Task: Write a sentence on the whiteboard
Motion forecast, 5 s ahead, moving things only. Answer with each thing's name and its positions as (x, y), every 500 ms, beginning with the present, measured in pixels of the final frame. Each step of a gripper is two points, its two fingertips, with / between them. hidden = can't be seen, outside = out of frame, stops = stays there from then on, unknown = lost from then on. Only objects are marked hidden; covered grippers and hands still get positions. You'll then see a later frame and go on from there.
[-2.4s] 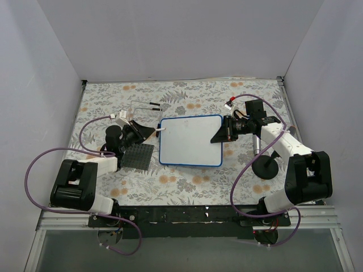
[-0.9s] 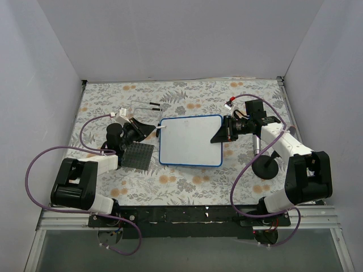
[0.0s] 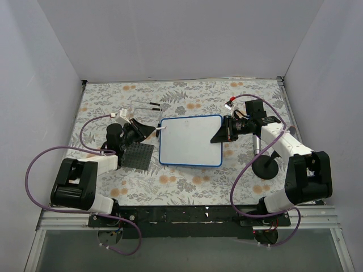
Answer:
white marker with red ink: (157, 129) (157, 131) (157, 133) (157, 129) (157, 127) (158, 127) (159, 129) (158, 132) (159, 133) (161, 137) (159, 137)
robot's left gripper: (153, 128)/(154, 128) (154, 135)/(155, 134) (154, 137)/(155, 136) (153, 125)/(154, 124) (153, 127)/(154, 126) (155, 126)/(156, 126) (156, 129)/(157, 128) (155, 131)/(156, 131) (156, 133)/(157, 132) (158, 136)/(159, 136) (155, 136)/(156, 136)

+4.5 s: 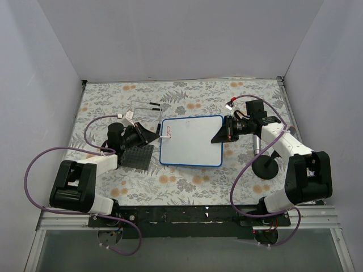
white marker with red ink: (161, 137) (159, 137) (159, 131) (161, 133) (163, 132) (163, 130) (162, 135) (163, 137) (163, 132) (163, 127) (160, 127)
robot's left gripper: (158, 136)/(159, 135) (155, 136)/(156, 136) (155, 129)/(156, 129) (158, 133)/(159, 132) (160, 131)/(161, 131) (159, 130)/(160, 129) (159, 134)/(160, 134) (160, 136)/(161, 135) (161, 130)/(162, 129) (162, 130)/(163, 129) (156, 123)/(157, 123)

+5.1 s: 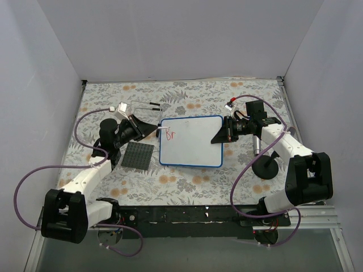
white marker with red ink: (159, 128) (155, 137) (155, 140) (160, 142) (163, 139) (164, 133) (165, 129) (166, 131) stops
robot's left gripper: (156, 127)/(157, 126) (152, 136)/(153, 136) (151, 139)/(152, 138) (155, 141)/(156, 140) (160, 131)/(161, 131) (161, 127)/(162, 127) (162, 129)/(163, 129) (162, 129)/(163, 128) (162, 133)/(163, 132) stops

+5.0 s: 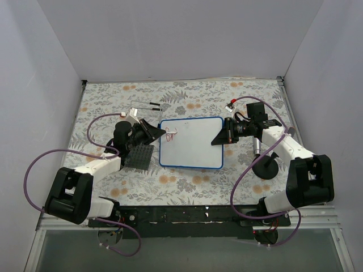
white marker with red ink: (167, 133) (167, 139) (168, 136) (165, 135) (164, 141) (164, 145) (168, 141) (171, 135) stops
robot's left gripper: (164, 132)/(165, 131) (162, 140)/(163, 139) (165, 134)/(166, 133) (162, 130)/(163, 130) (160, 142)/(161, 142) (161, 144)/(161, 144) (165, 140)/(166, 139) (168, 134)/(169, 134) stops

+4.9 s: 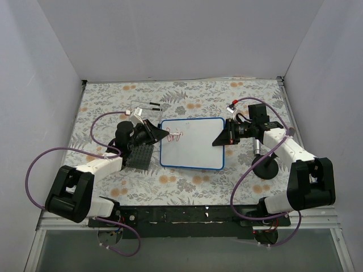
white marker with red ink: (171, 134) (172, 136) (173, 134) (173, 137) (174, 139) (174, 136) (173, 129) (173, 123) (173, 125) (174, 127) (175, 131)
robot's left gripper: (167, 133)/(168, 132) (169, 135)/(170, 135) (170, 133)/(171, 133) (169, 131)/(170, 131) (171, 137)/(172, 137) (169, 141)/(170, 141) (167, 128)/(168, 128) (169, 122)/(170, 122) (170, 123)/(171, 123) (171, 125)/(172, 124) (171, 131)/(172, 131)

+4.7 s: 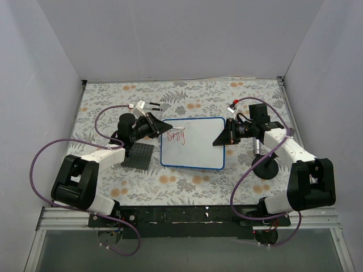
white marker with red ink: (175, 128) (174, 135) (174, 137) (174, 132) (176, 132) (176, 135) (176, 138) (168, 132) (162, 138) (167, 139) (175, 135)
robot's left gripper: (171, 127)/(172, 126) (171, 137)/(172, 136) (170, 135)/(171, 134) (171, 131)/(172, 131) (173, 130)/(173, 130) (173, 134)/(174, 134) (174, 137)/(174, 136) (165, 131)/(166, 131) (158, 136)/(159, 136) (163, 140)/(164, 140) (172, 133)/(173, 132)

